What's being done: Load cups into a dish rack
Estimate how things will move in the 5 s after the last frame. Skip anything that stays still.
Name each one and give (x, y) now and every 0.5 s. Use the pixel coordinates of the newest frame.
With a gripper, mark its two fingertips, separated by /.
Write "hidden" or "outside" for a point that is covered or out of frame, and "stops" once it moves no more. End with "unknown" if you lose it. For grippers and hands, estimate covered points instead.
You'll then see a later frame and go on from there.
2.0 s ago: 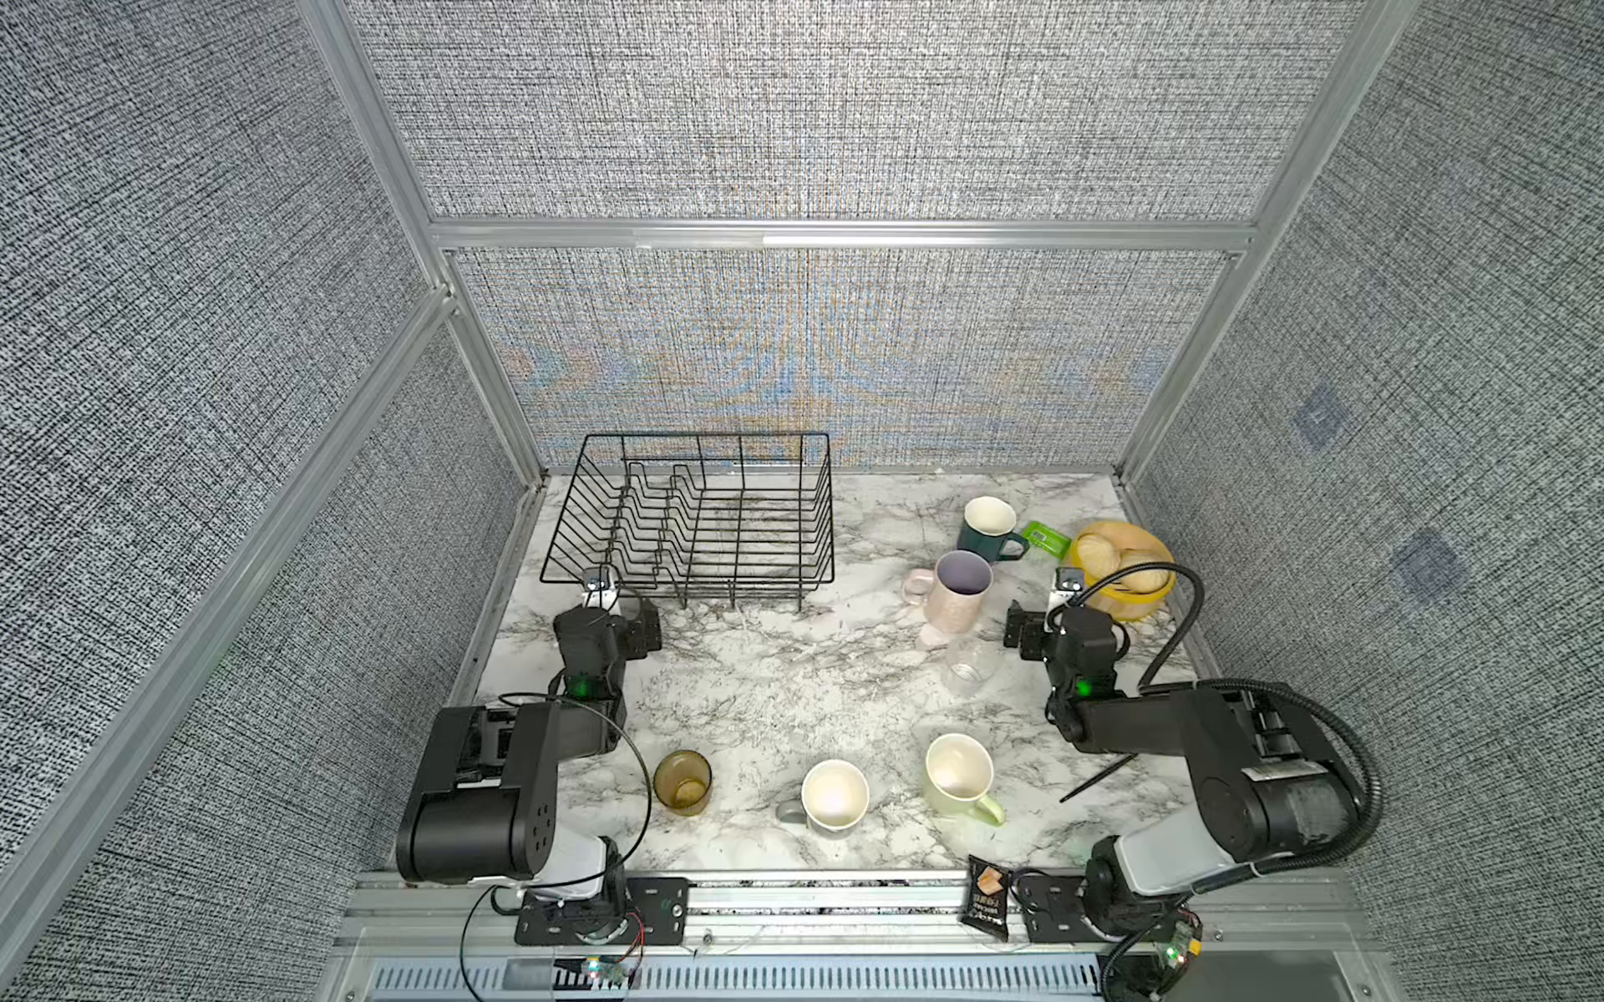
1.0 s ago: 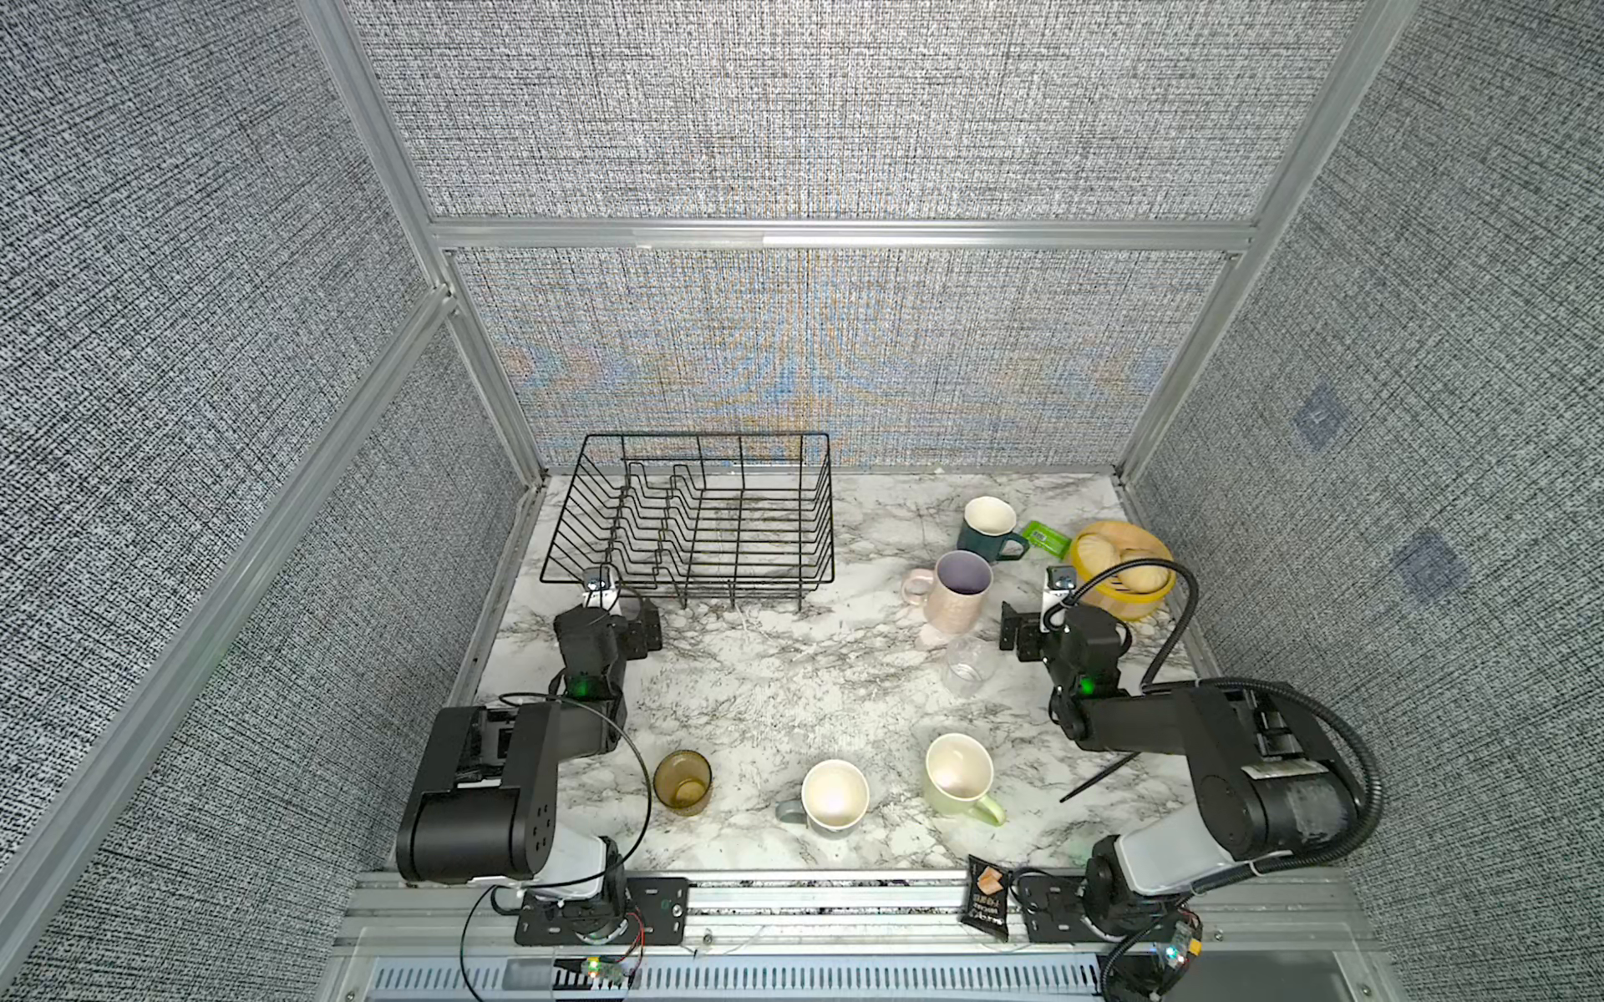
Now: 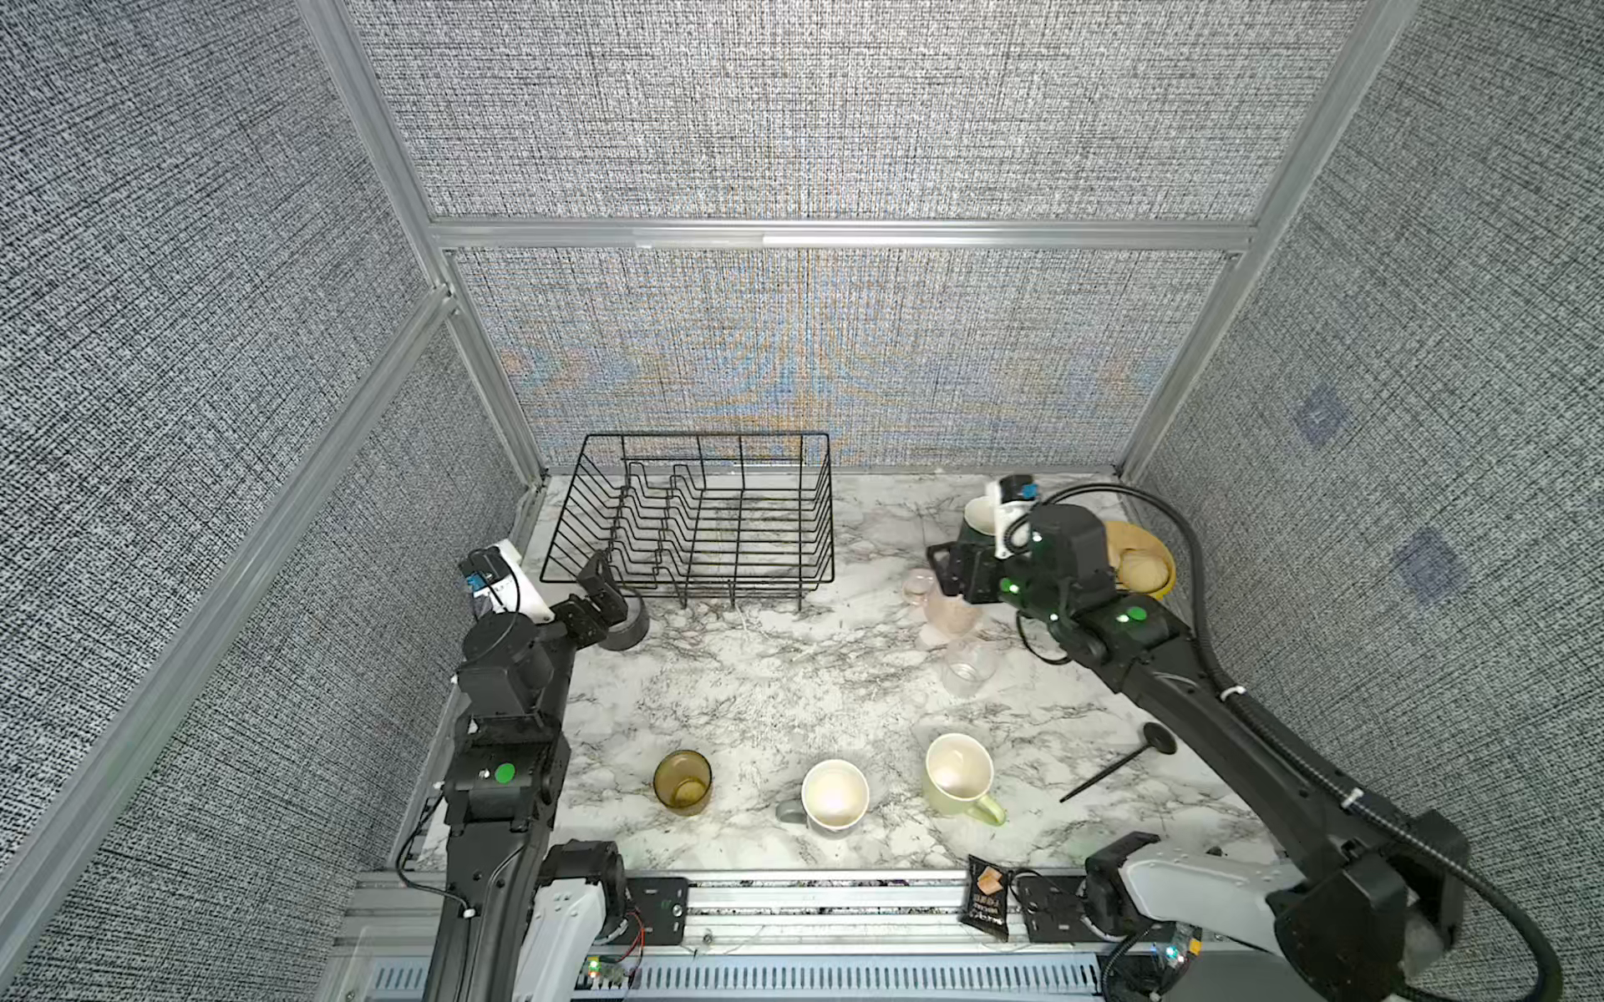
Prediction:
black wire dish rack: (694, 516) (694, 516) (696, 517) (713, 523) (733, 536) (701, 551) (693, 554) (689, 554) (687, 547) (731, 525) (754, 536)
grey tape roll: (619, 621) (619, 621) (621, 622) (634, 628) (650, 639) (637, 655) stops
robot's left gripper: (534, 584)/(602, 556) (567, 607)/(630, 576) (562, 638)/(622, 599) (570, 645)/(629, 606) (569, 646)/(626, 604) (551, 636)/(611, 593) (562, 637)/(620, 595) (569, 649)/(624, 604) (572, 652)/(626, 607) (591, 635)/(643, 593) (589, 629)/(642, 588)
robot's right gripper: (930, 550)/(980, 549) (833, 555)/(879, 553) (826, 558)/(845, 559) (857, 565)/(859, 565) (855, 594)/(857, 593) (820, 605)/(822, 605) (798, 602)/(829, 598) (815, 602)/(825, 602) (830, 573)/(834, 574) (856, 559)/(860, 560) (890, 564)/(893, 564)

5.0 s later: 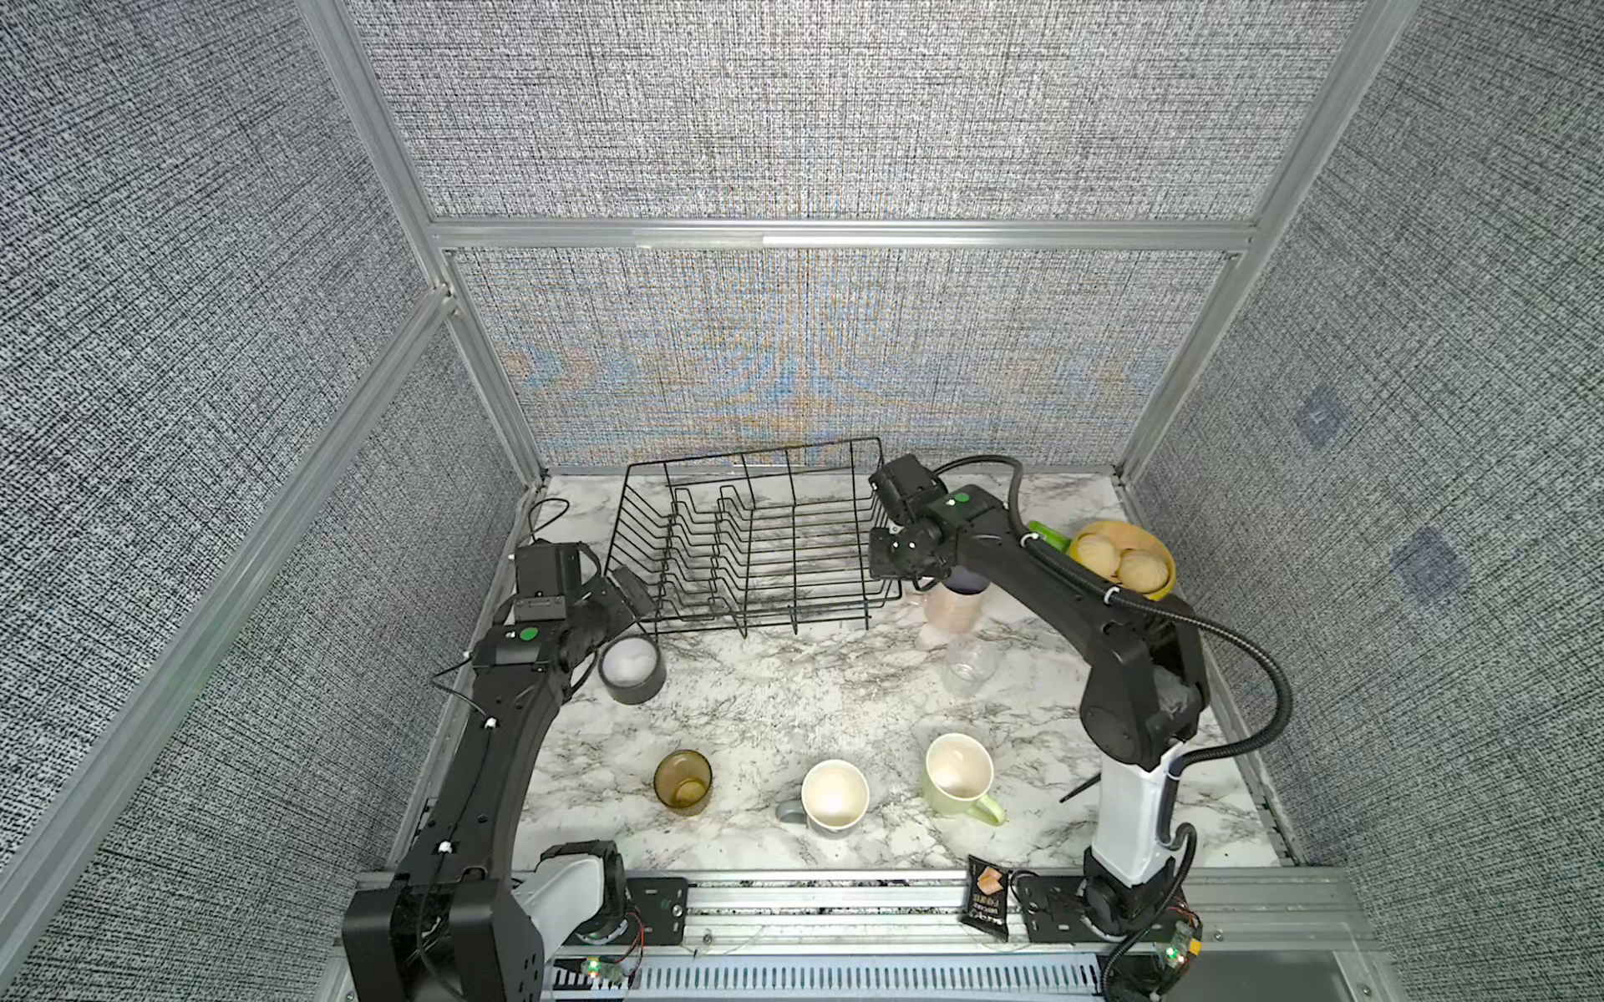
pink mug: (952, 591) (952, 591) (953, 591) (957, 594) (957, 594) (957, 594) (960, 592) (967, 586) (985, 584) (960, 564) (910, 558)
robot's left gripper: (589, 629)/(642, 588) (580, 638)/(635, 598) (589, 639)/(641, 598) (596, 632)/(648, 592) (602, 623)/(653, 584) (608, 625)/(660, 589) (615, 629)/(667, 595) (618, 626)/(669, 593) (631, 615)/(679, 582) (693, 577)/(730, 557) (765, 564)/(789, 565)
robot's right gripper: (890, 564)/(893, 564) (898, 569)/(902, 569) (902, 572)/(905, 572) (911, 580)/(921, 579) (917, 569)/(932, 568) (946, 591)/(968, 588) (938, 601)/(956, 597) (952, 614)/(960, 612) (974, 599)/(978, 598) (952, 582)/(956, 581) (902, 548)/(904, 549)

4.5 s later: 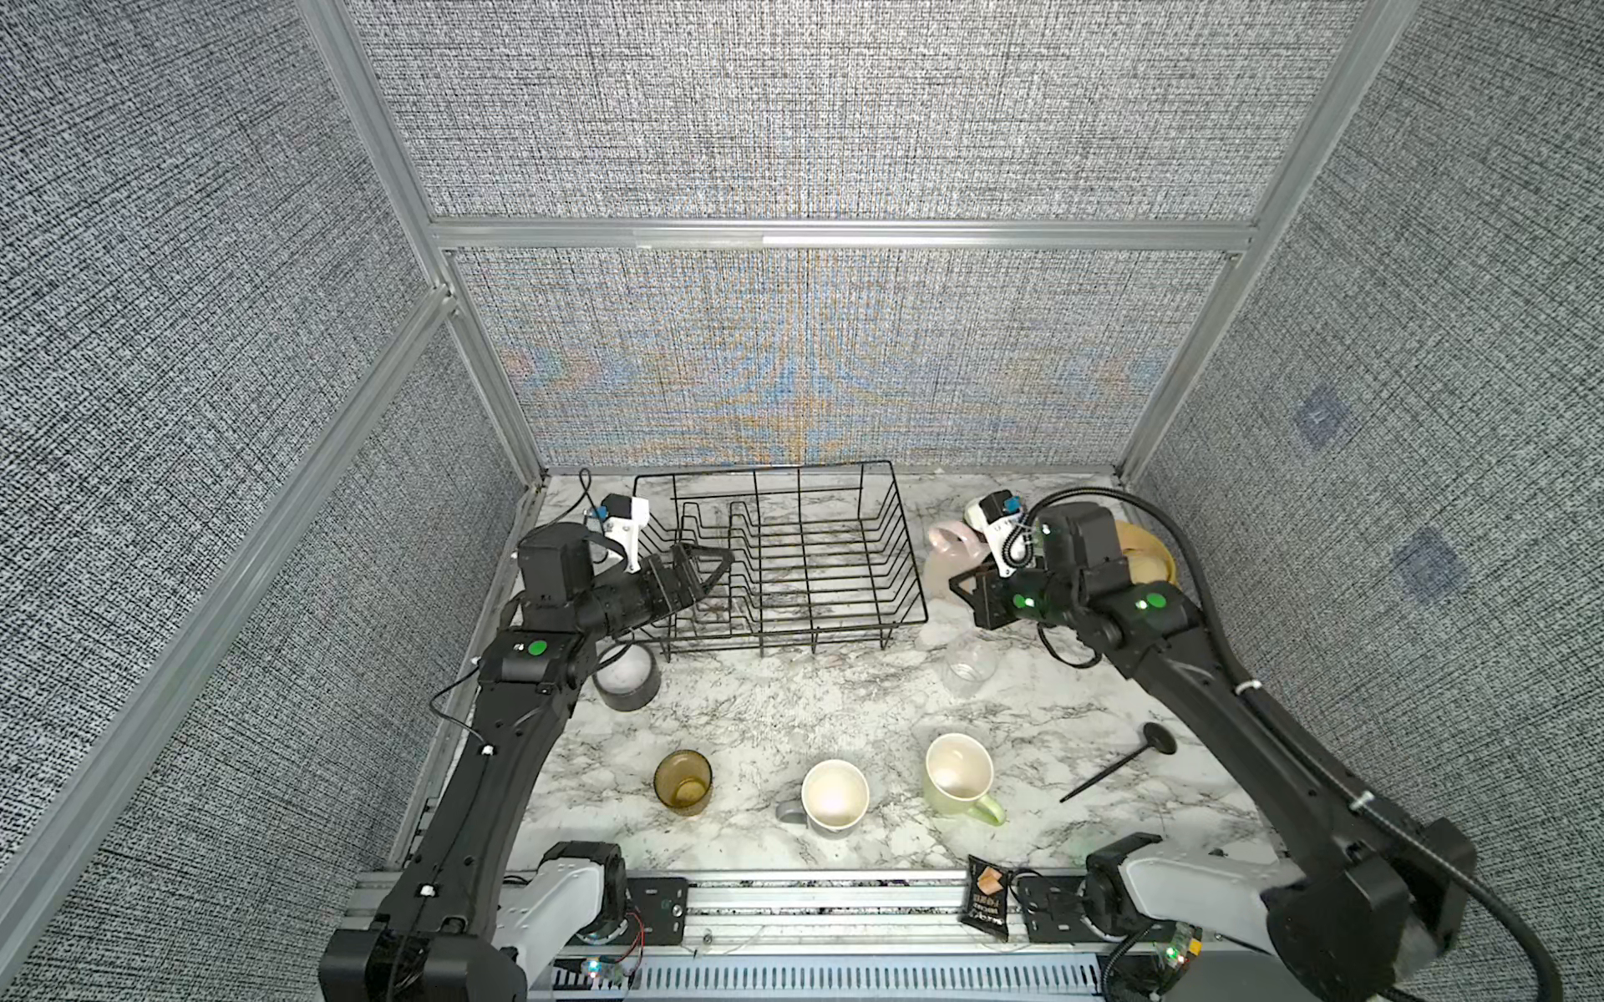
pink mug: (960, 564) (910, 558) (860, 552) (836, 552) (819, 553) (812, 546) (814, 544) (813, 537) (802, 532) (795, 520) (786, 525)
robot's left gripper: (693, 577)/(730, 557) (765, 564)/(789, 565) (800, 567)/(813, 566) (813, 573)/(823, 572) (815, 559)/(823, 555) (815, 558)/(826, 547) (816, 556)/(825, 546) (813, 558)/(828, 545) (780, 547)/(818, 536) (769, 523)/(817, 521) (759, 523)/(806, 531)
robot's right gripper: (952, 582)/(956, 581) (902, 548)/(904, 549) (871, 538)/(870, 541) (833, 525)/(831, 529) (826, 539)/(824, 542) (824, 526)/(823, 529) (823, 521)/(822, 524) (848, 502)/(840, 525) (901, 536)/(905, 554) (986, 597)/(1011, 603) (1014, 602)/(1044, 606)

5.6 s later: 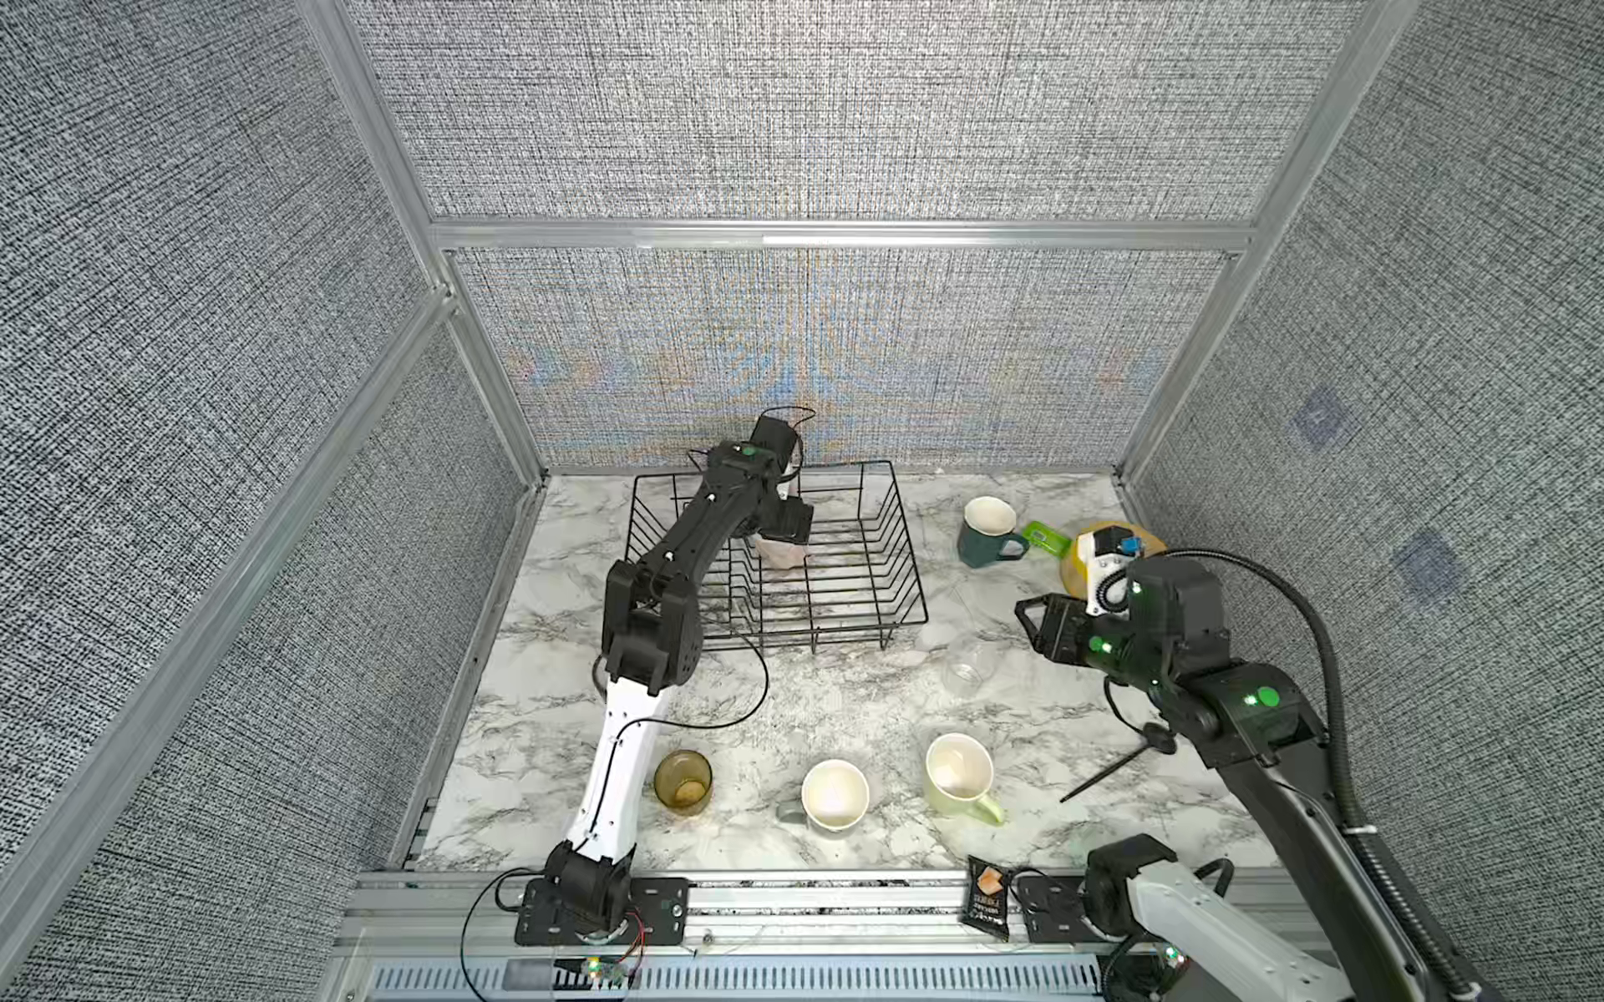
robot's left gripper: (755, 531)/(802, 537) (758, 524)/(801, 542) (754, 513)/(799, 541) (766, 500)/(801, 525) (778, 504)/(811, 535) (768, 495)/(800, 529) (756, 494)/(791, 530) (759, 486)/(794, 521) (747, 471)/(789, 506) (701, 511)/(759, 524) (685, 585)/(743, 587)
robot's right gripper: (1016, 606)/(1047, 612) (1006, 603)/(1035, 609) (1003, 601)/(1031, 607) (1000, 603)/(1027, 609) (998, 596)/(1024, 601) (995, 595)/(1021, 602) (993, 595)/(1019, 602) (997, 596)/(1023, 603) (992, 594)/(1021, 600) (1003, 570)/(1046, 580) (987, 539)/(1016, 550)

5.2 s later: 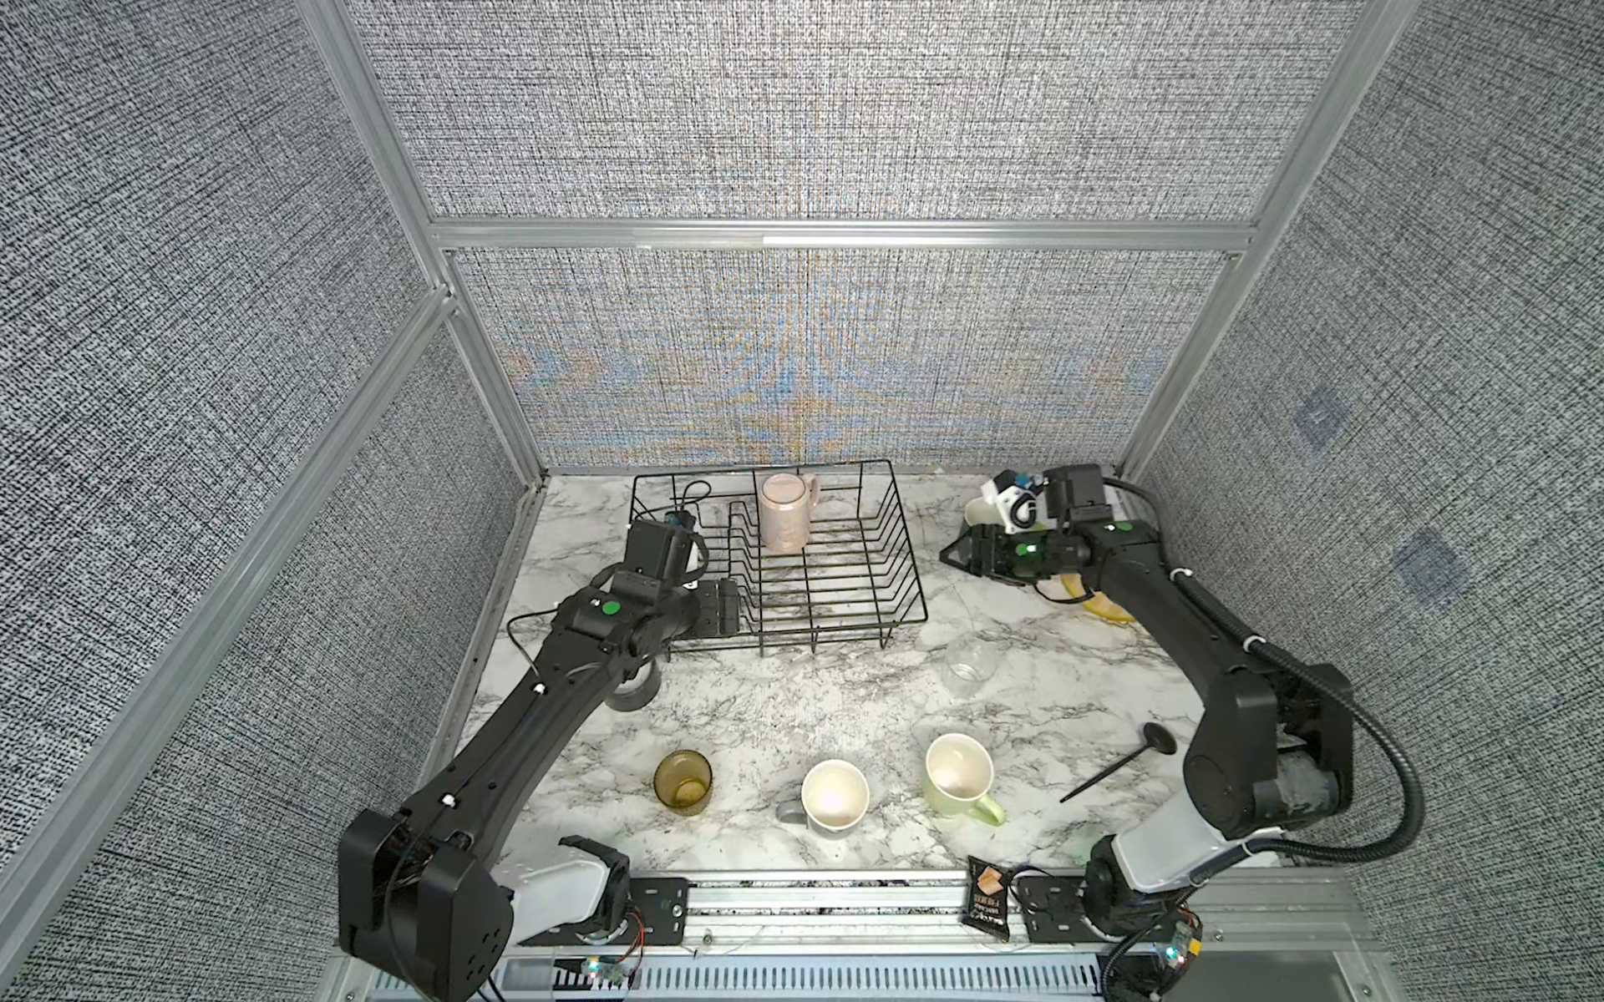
black wire dish rack: (772, 556) (784, 561) (795, 566) (811, 572) stops
pink mug: (787, 514) (794, 517) (801, 521) (821, 527) stops
dark teal mug: (987, 531) (987, 531) (987, 531) (987, 531) (987, 531) (987, 531) (987, 531) (985, 531) (988, 537) (1009, 528) (1004, 500)
robot's left gripper: (679, 601)/(737, 600) (678, 596)/(736, 591) (687, 594)/(743, 591) (692, 591)/(748, 587) (693, 582)/(749, 579) (690, 583)/(747, 581) (684, 578)/(743, 577) (683, 587)/(741, 587) (677, 588)/(737, 588) (698, 582)/(755, 583) (759, 567)/(805, 571)
robot's right gripper: (940, 556)/(966, 564) (902, 589)/(922, 591) (941, 598)/(945, 599) (968, 625)/(978, 626) (1008, 588)/(1036, 597) (1015, 533)/(1051, 537) (998, 547)/(1027, 541) (989, 556)/(1010, 548) (994, 567)/(998, 565) (1016, 559)/(1023, 558) (1003, 534)/(1010, 534)

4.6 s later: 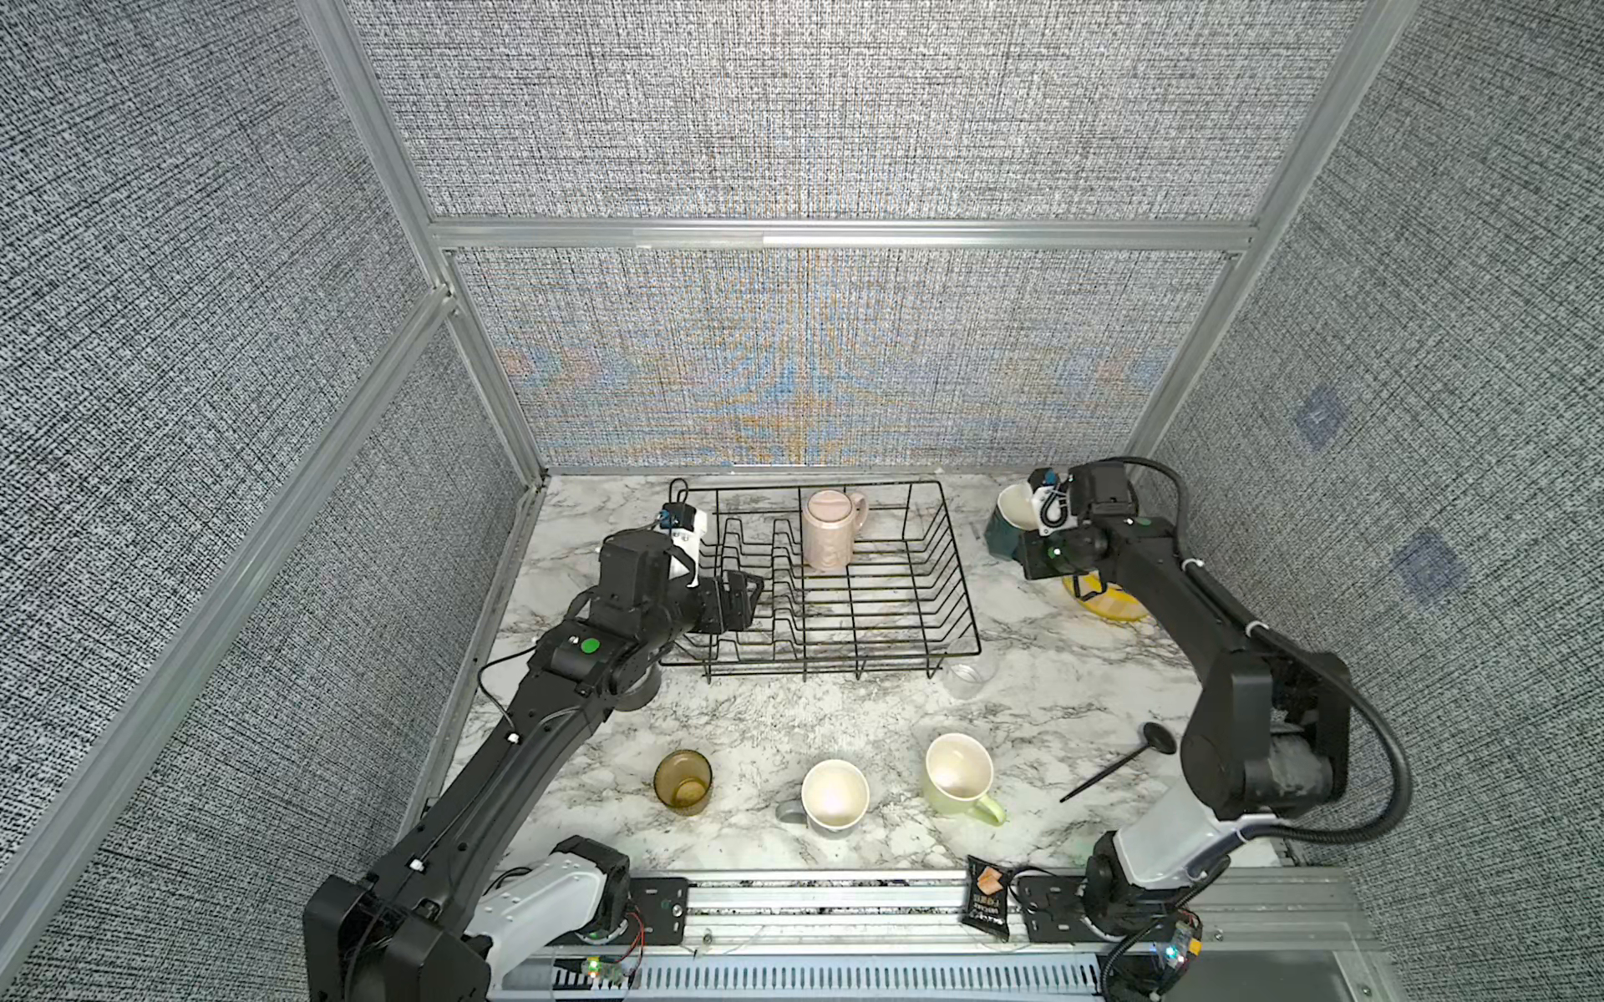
dark teal mug: (1015, 524) (1002, 496) (936, 510) (884, 513) (846, 522) (836, 526) (836, 533) (831, 547) (828, 563) (839, 577) (840, 581)
robot's left gripper: (705, 581)/(761, 583) (768, 566)/(811, 569) (816, 547)/(836, 542) (837, 542)/(848, 536) (841, 531)/(845, 518) (837, 528)/(843, 516) (833, 537)/(843, 525) (822, 545)/(842, 535) (798, 566)/(836, 561) (814, 564)/(859, 579) (820, 546)/(854, 579)
robot's right gripper: (1019, 555)/(1027, 554) (996, 532)/(1003, 532) (933, 549)/(934, 551) (884, 545)/(883, 549) (848, 558)/(847, 562) (838, 561)/(836, 564) (839, 561)/(836, 572) (884, 561)/(884, 577) (945, 589)/(973, 598) (968, 593)/(1004, 600) (978, 589)/(1016, 595)

